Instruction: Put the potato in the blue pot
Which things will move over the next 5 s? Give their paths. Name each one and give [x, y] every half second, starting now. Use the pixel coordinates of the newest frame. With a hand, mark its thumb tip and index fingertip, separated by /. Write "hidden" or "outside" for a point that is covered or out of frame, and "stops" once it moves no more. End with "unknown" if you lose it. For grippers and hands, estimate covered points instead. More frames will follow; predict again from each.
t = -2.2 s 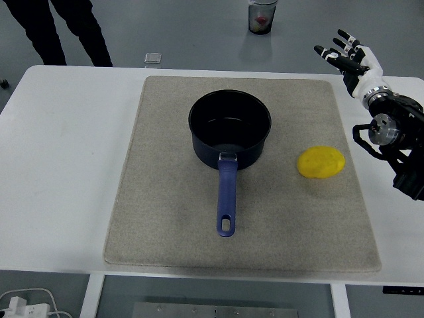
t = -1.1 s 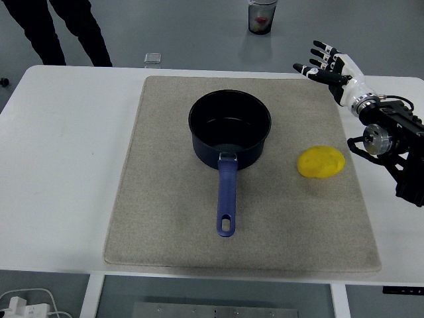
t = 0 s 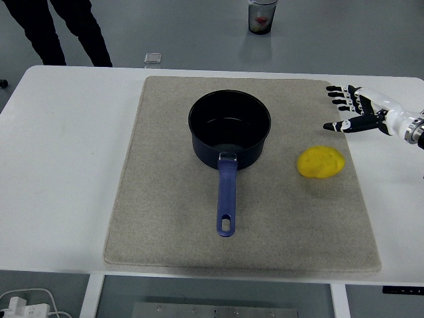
yellow potato: [321, 162] [321, 162] [321, 162] [321, 162] [321, 162] [321, 162] [321, 162] [321, 162] [323, 161] [325, 144] [326, 135]
black and white robot hand: [324, 126]/[327, 88] [340, 142]/[337, 101] [339, 161]/[330, 116] [326, 166]/[315, 120] [317, 172]/[307, 126] [315, 176]/[303, 130] [315, 182]/[303, 135] [314, 182]/[303, 138] [318, 177]/[308, 143] [320, 159]/[311, 128] [320, 150]/[311, 119]

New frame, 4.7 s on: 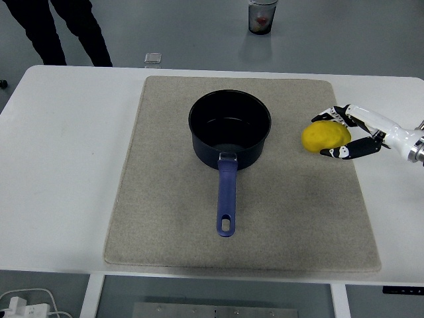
yellow potato: [326, 136] [325, 135] [321, 117] [299, 97] [265, 96] [233, 97] [212, 101] [209, 109] [209, 109] [213, 123] [212, 121]
black and white robot hand: [320, 152]/[312, 120] [319, 150]/[311, 118] [315, 133]/[306, 100] [295, 113]/[283, 80] [262, 112]/[248, 80] [231, 112]/[215, 81] [210, 116]/[195, 86] [206, 124]/[191, 95] [206, 124]/[192, 95] [208, 123]/[191, 79] [211, 119]/[193, 71]

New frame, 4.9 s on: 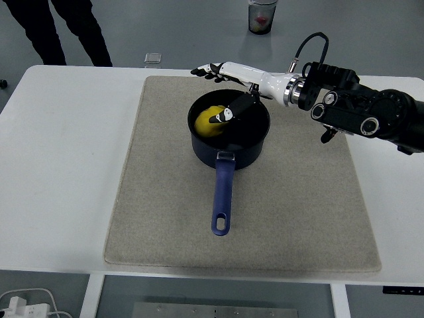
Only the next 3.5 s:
black and white robot hand: [209, 120]/[191, 72] [222, 111]/[206, 63] [282, 47]/[294, 9] [324, 28]/[342, 5] [331, 35]/[351, 19] [319, 48]/[338, 34] [313, 43]/[332, 31] [319, 38]/[337, 29]

